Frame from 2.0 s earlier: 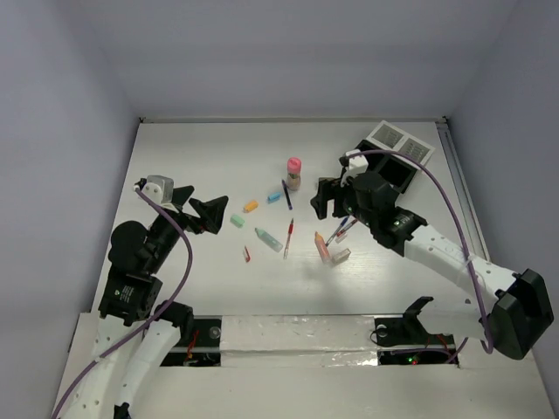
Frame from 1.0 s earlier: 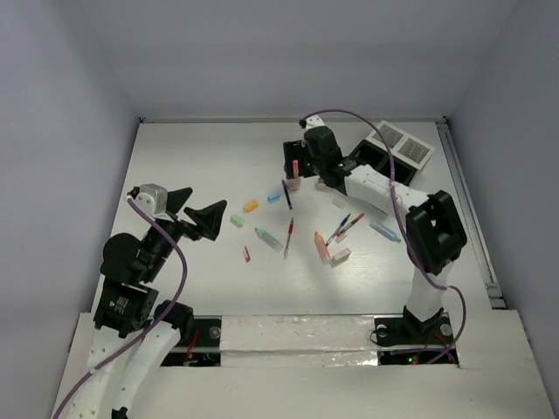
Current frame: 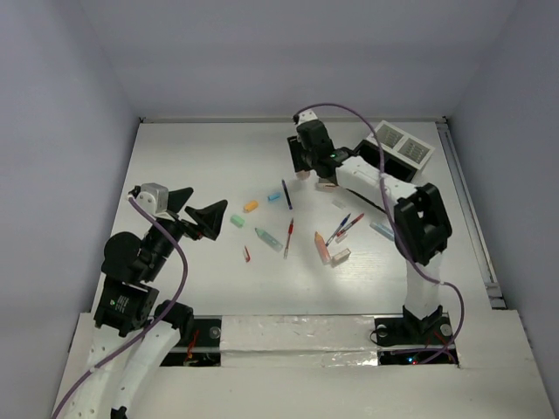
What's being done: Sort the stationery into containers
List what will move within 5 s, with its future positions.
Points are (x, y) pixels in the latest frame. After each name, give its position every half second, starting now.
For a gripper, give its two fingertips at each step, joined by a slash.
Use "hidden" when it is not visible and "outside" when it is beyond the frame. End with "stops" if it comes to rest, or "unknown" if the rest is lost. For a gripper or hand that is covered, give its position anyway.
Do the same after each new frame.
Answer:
pink-capped clear jar: (302, 163) (390, 122) (390, 127) (387, 135) (387, 141) stops
robot's right gripper: (298, 158)/(311, 155) (387, 104)/(402, 106) (391, 115)/(405, 117) (382, 128)/(396, 130) (377, 125)/(402, 128) (315, 150)/(336, 147) (306, 189)/(323, 184) (313, 196)/(337, 193) (320, 196)/(344, 194) (314, 189)/(339, 188) (310, 185)/(334, 183)

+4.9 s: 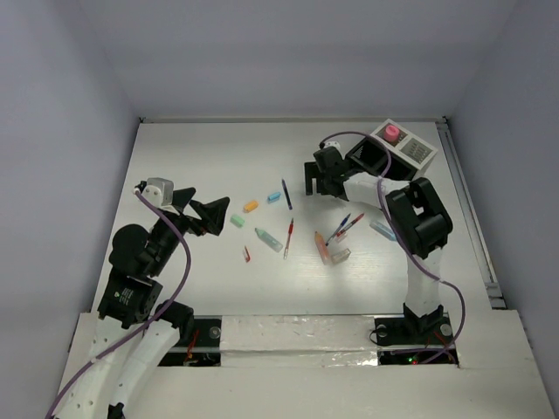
robot's right gripper: (312, 186)/(337, 185) (307, 180)/(327, 178) (314, 180)/(322, 179) (385, 115)/(394, 118) (421, 131)/(430, 134) (414, 138)/(429, 142) (395, 129)/(421, 137) (330, 238)/(355, 236) (333, 259)/(358, 256) (332, 259)/(355, 255) (334, 251)/(348, 248)

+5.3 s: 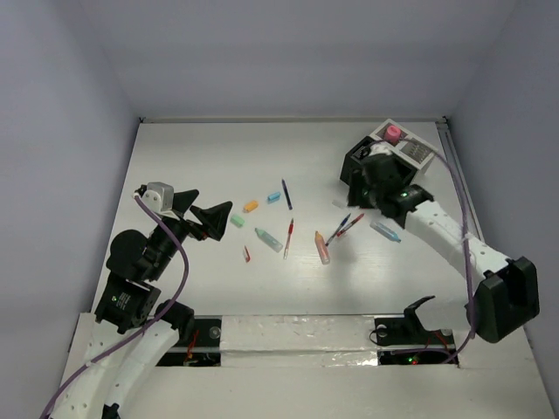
green highlighter: (269, 239) (269, 239) (269, 239) (269, 239) (269, 239) (269, 239) (269, 239) (269, 239) (270, 231) (269, 210) (264, 197)
robot's left gripper: (199, 190)/(232, 201) (199, 190)/(232, 201) (200, 190)/(233, 201) (200, 190)/(233, 201) (201, 189)/(233, 199) (200, 189)/(233, 198) (199, 189)/(232, 198) (197, 189)/(230, 197) (201, 189)/(233, 197) (230, 198)/(250, 202) (263, 207)/(277, 210)
robot's right gripper: (351, 197)/(367, 197) (408, 142)/(423, 148) (413, 137)/(433, 145) (389, 132)/(414, 140) (298, 182)/(306, 180) (310, 210)/(322, 207) (264, 237)/(278, 226) (261, 240)/(272, 230) (264, 233)/(269, 229) (260, 182)/(266, 179) (257, 189)/(263, 186)

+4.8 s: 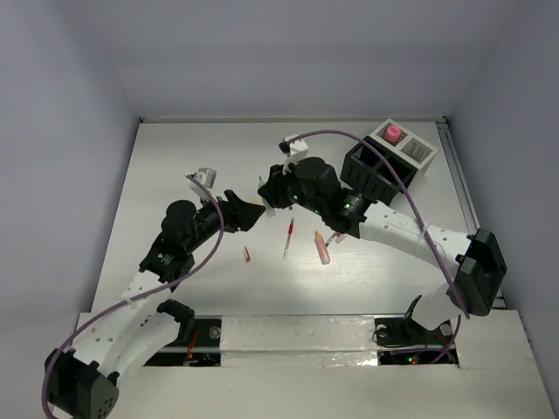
green highlighter: (266, 197) (260, 196) (249, 197) (222, 179) (206, 170) (204, 169) (205, 170) (222, 174) (274, 192) (284, 188) (285, 183)
green highlighter cap: hidden hidden hidden (237, 221) (237, 221) hidden hidden hidden (289, 153) (287, 154) (285, 156)
robot's left gripper: (247, 205)/(263, 207) (266, 203)/(272, 203) (256, 206)/(259, 206) (220, 182)/(225, 183) (202, 175)/(206, 175) (211, 176)/(215, 177) (212, 176)/(216, 177) (231, 180)/(234, 181) (283, 202)/(286, 203) (287, 195)/(290, 196) (292, 194)/(295, 196)
robot's right gripper: (260, 188)/(266, 185) (255, 188)/(261, 186) (252, 196)/(269, 188) (254, 204)/(258, 201) (234, 223)/(247, 212) (230, 224)/(240, 212) (234, 222)/(238, 218) (258, 185)/(264, 182) (289, 151)/(296, 149) (285, 150)/(292, 148) (280, 152)/(287, 150)

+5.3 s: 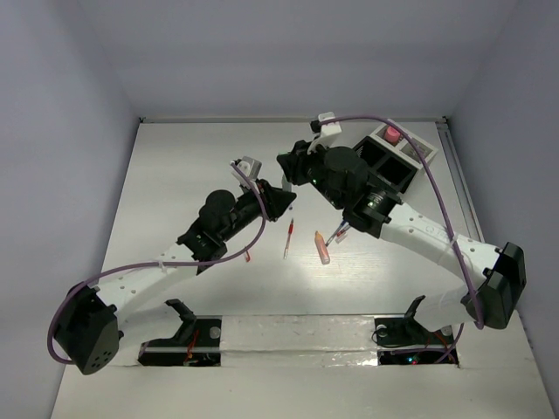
green highlighter: (286, 181) (288, 180) (289, 180) (290, 179) (292, 182) (293, 186) (292, 189) (292, 187) (293, 180) (327, 154) (368, 141)
green highlighter cap: (284, 158) (286, 159) (288, 160) (290, 161) (293, 165) (295, 171) (295, 175) (295, 174) (296, 164) (333, 132) (373, 118)
robot's left gripper: (292, 192)/(295, 193) (293, 188)/(296, 190) (293, 187)/(296, 188) (294, 186)/(298, 187) (296, 189)/(299, 190) (295, 197)/(298, 199) (288, 200)/(292, 202) (289, 204)/(292, 206) (295, 191)/(300, 193) (282, 197)/(301, 209) (269, 201)/(293, 217)
robot's right gripper: (280, 154)/(287, 152) (285, 157)/(291, 155) (282, 159)/(289, 158) (284, 159)/(290, 158) (286, 166)/(291, 165) (289, 175)/(294, 174) (287, 181)/(292, 180) (287, 184)/(292, 183) (291, 164)/(296, 163) (345, 119)/(350, 121) (375, 112)/(381, 113)

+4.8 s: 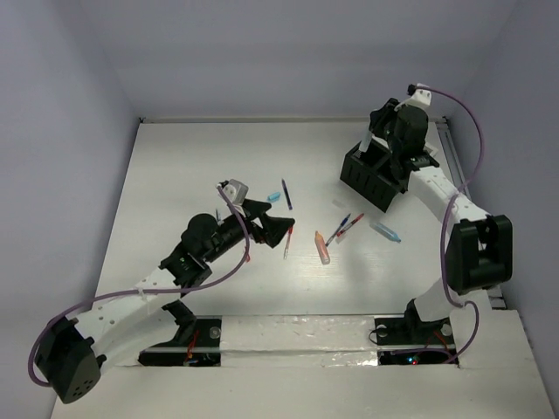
green highlighter: (366, 140) (369, 147) (366, 161) stops
green highlighter cap: (373, 118) hidden hidden (366, 154) stops
blue highlighter: (385, 231) (385, 231) (385, 231) (385, 231) (385, 231) (385, 231) (385, 231) (376, 231) (362, 230) (347, 229) (330, 230)
robot's left gripper: (271, 204)/(293, 219) (269, 204)/(292, 219) (269, 204)/(293, 219) (269, 203)/(291, 221) (268, 205)/(290, 224) (269, 205)/(291, 224) (269, 205)/(290, 224) (269, 206)/(291, 225) (270, 206)/(292, 225) (273, 208)/(295, 225) (283, 205)/(300, 208)
robot's right gripper: (373, 112)/(379, 114) (374, 121)/(380, 122) (368, 127)/(392, 131) (386, 197)/(392, 201) (375, 228)/(395, 240) (377, 220)/(401, 230) (374, 225)/(398, 232) (358, 229)/(376, 232) (361, 237)/(378, 240) (366, 236)/(372, 237) (322, 241)/(327, 239)

